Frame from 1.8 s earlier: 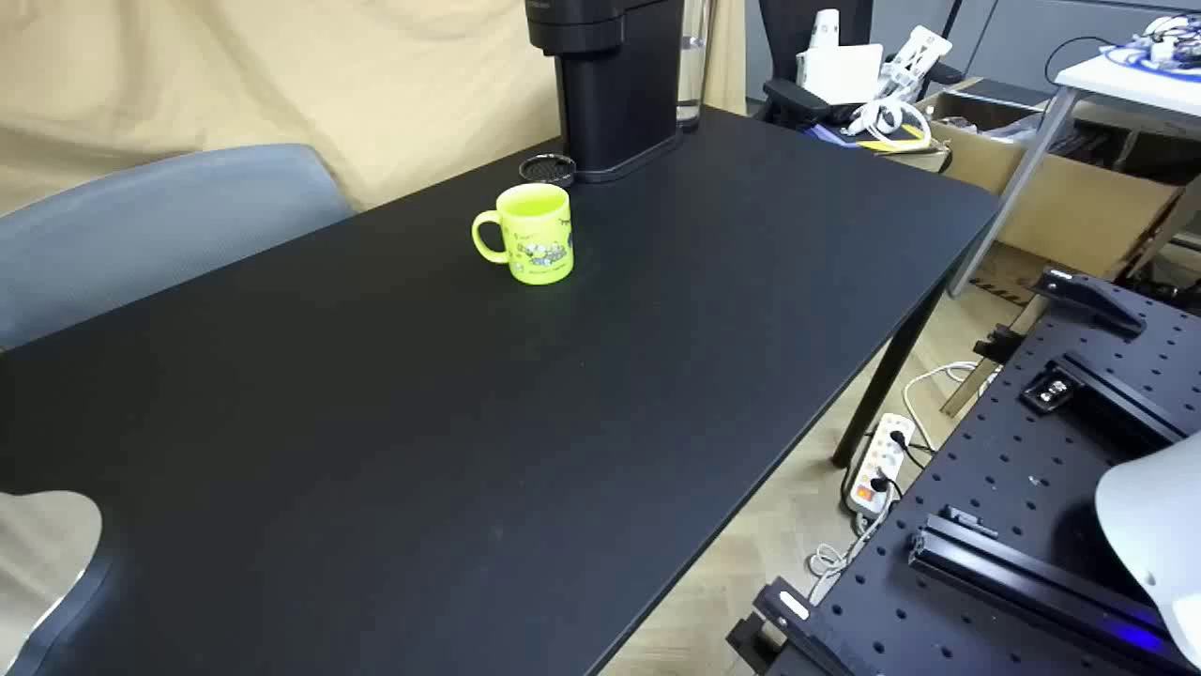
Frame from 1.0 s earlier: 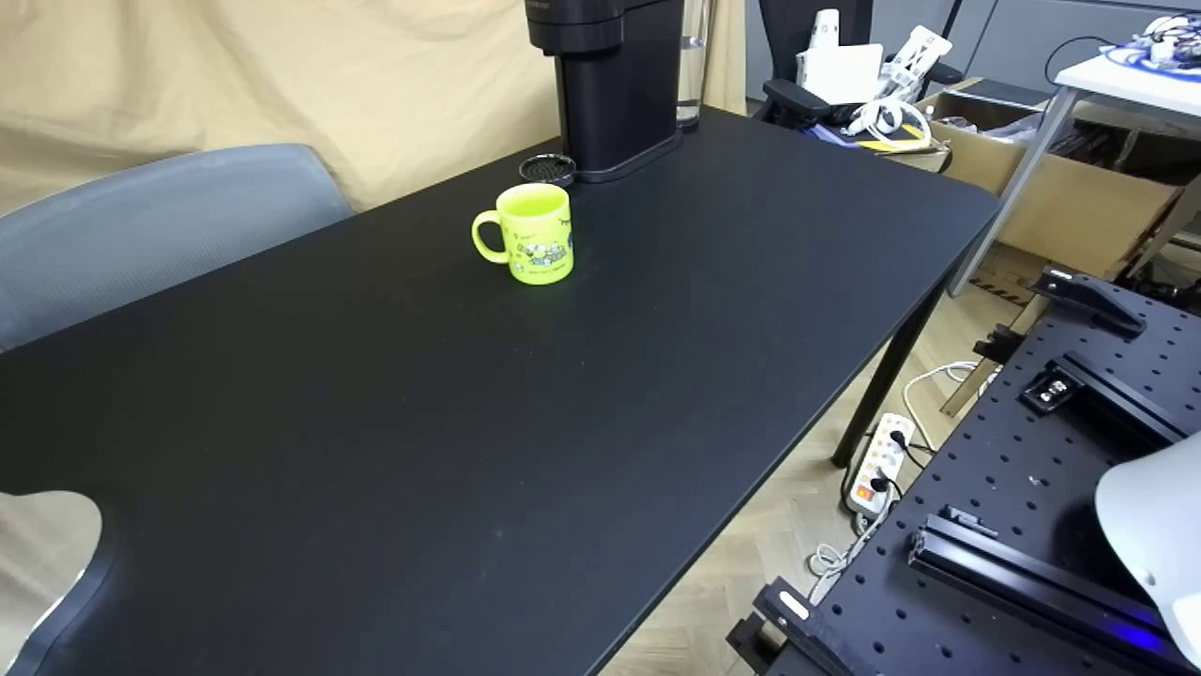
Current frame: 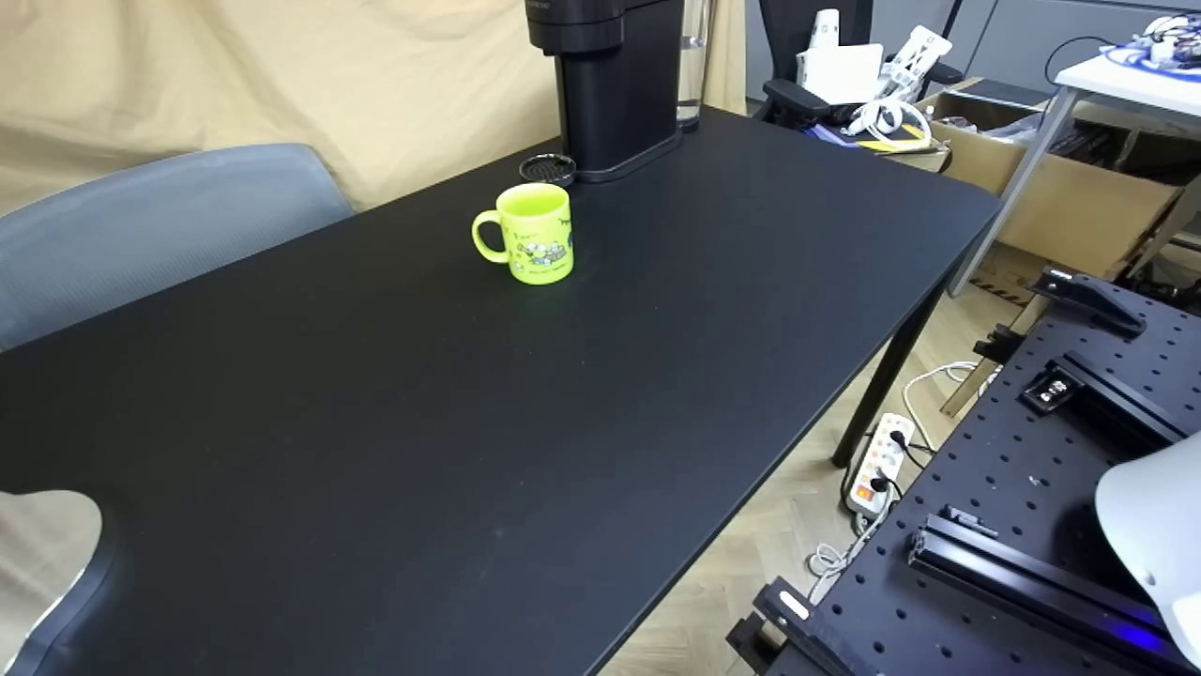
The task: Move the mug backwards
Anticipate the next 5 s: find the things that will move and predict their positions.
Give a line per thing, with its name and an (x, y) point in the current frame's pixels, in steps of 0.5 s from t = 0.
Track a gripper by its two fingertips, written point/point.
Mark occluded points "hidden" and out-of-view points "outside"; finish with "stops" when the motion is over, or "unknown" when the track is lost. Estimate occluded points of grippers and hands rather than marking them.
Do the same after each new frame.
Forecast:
lime green mug: (531, 233) (531, 233) (531, 233) (531, 233) (531, 233) (531, 233) (531, 233) (525, 231) (527, 231) (532, 233) (558, 262)
gripper: outside outside outside/(534, 11) (607, 16)/(544, 39) (619, 113)/(565, 140) (592, 157)/(542, 183) (568, 181)/(532, 201) (555, 196)/(544, 203) (554, 199)/(549, 201) (558, 194)/(554, 197) (585, 221)/(581, 225)

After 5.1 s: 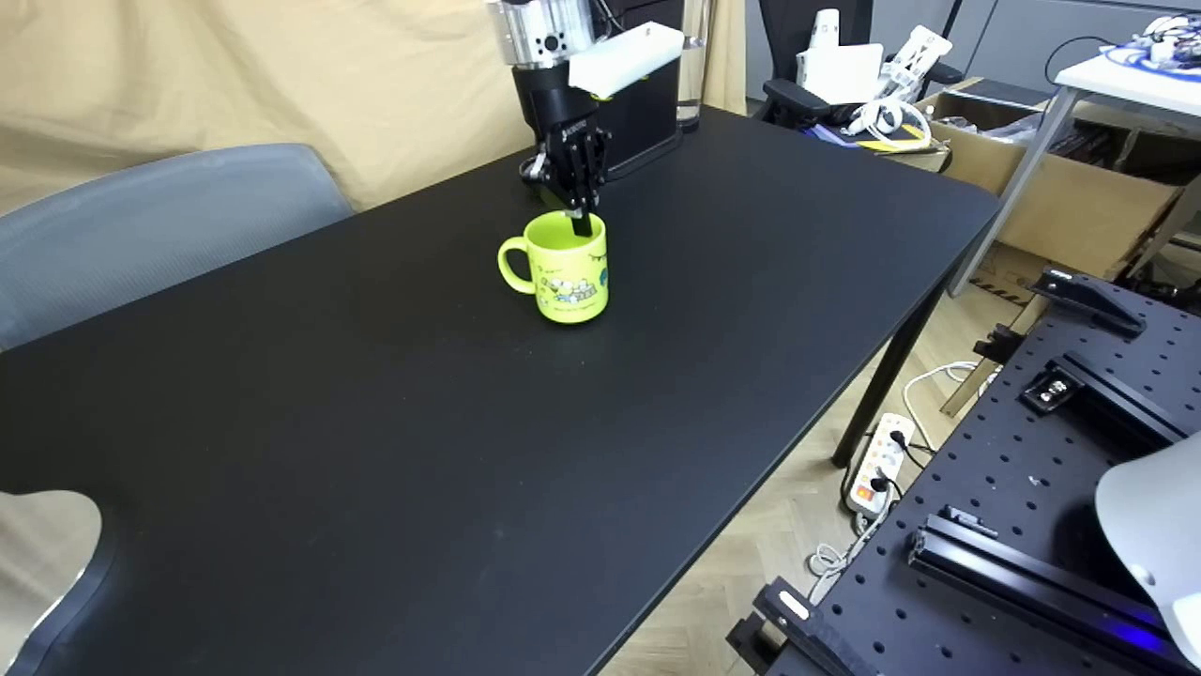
lime green mug: (561, 267) (565, 271) (567, 273) (567, 272) (567, 272) (567, 272) (567, 272) (567, 268) (568, 258) (595, 235) (638, 262)
gripper: (588, 226)/(584, 230) (598, 234)/(589, 242) (611, 208)/(581, 234) (617, 171)/(582, 207) (596, 198)/(574, 239) (563, 225)/(543, 271) (563, 258)/(549, 294) (557, 274)/(553, 284) (563, 272)/(561, 277) (588, 236)/(585, 241) (634, 269)/(631, 274)

